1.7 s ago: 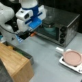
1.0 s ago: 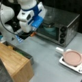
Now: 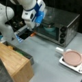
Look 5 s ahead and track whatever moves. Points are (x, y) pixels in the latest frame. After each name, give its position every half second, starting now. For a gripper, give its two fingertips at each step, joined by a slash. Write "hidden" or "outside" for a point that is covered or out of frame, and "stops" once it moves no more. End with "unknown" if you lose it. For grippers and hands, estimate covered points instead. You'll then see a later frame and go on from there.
toaster oven door: (45, 30) (45, 30) (45, 30) (45, 30) (45, 30) (44, 30) (43, 32) (41, 34) (40, 36) (39, 38) (39, 40)
gripper: (38, 26)/(43, 17) (41, 19)/(46, 11) (45, 15)/(50, 8) (45, 17)/(49, 10) (42, 21)/(47, 13) (41, 24)/(45, 16) (39, 29)/(43, 20) (37, 34)/(40, 25) (36, 38)/(39, 29) (35, 41)/(38, 32) (35, 41)/(39, 32)

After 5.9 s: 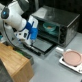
gripper: (35, 41)/(38, 31) (36, 40)/(39, 31) (37, 40)/(39, 30) (37, 39)/(40, 30) (38, 39)/(40, 29) (39, 38)/(41, 29) (41, 36)/(43, 27) (42, 36)/(44, 27) (42, 38)/(43, 29) (43, 39)/(41, 31) (43, 37)/(41, 29)

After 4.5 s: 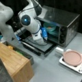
metal oven tray: (49, 30) (49, 30) (49, 30) (49, 30) (49, 30) (49, 30) (48, 30) (46, 32) (45, 34) (44, 35) (44, 35)
teal bowl: (50, 27) (50, 27) (50, 27) (50, 26) (50, 26) (49, 27) (49, 27) (46, 29) (45, 30) (44, 31) (45, 30)
orange toy carrot: (49, 28) (49, 28) (49, 28) (50, 27) (50, 27) (49, 28) (49, 28) (46, 31) (45, 33) (44, 34) (45, 33)
gripper: (43, 39)/(41, 31) (43, 37)/(41, 29) (43, 36)/(41, 29) (45, 36)/(43, 29) (45, 36)/(43, 29) (44, 33)/(43, 31) (42, 33)/(42, 32) (40, 36)/(40, 35) (38, 38)/(38, 36) (39, 39)/(38, 37) (40, 43)/(39, 35)

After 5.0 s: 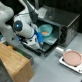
gripper: (40, 43)/(39, 35) (40, 44)/(39, 35) (36, 43)/(36, 34) (37, 41)/(38, 32) (40, 37)/(42, 29) (41, 38)/(43, 29) (43, 40)/(45, 32) (43, 40)/(45, 32) (44, 37)/(45, 34) (44, 36)/(44, 35) (43, 36)/(43, 36)

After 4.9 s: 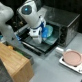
teal bowl: (46, 31) (45, 33) (48, 38) (53, 44) (58, 51) (62, 58) (63, 66) (64, 72) (65, 74) (66, 76) (64, 79)
orange toy carrot: hidden hidden hidden hidden (57, 55) (62, 59) (65, 66) (67, 73) hidden hidden hidden
gripper: (44, 36)/(44, 36) (41, 38)/(41, 37) (44, 40)/(45, 39) (49, 44)/(49, 44) (51, 54)/(51, 54) (55, 62)/(55, 62) (56, 70)/(56, 70) (59, 79)/(59, 78) outside/(61, 81) outside/(61, 81) outside/(62, 80)

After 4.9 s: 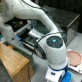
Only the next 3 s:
gripper: outside/(61, 81) outside/(63, 78) outside/(63, 73) (53, 72)/(60, 61) (46, 53)/(54, 45) (40, 41)/(48, 34) (40, 38)/(47, 31)

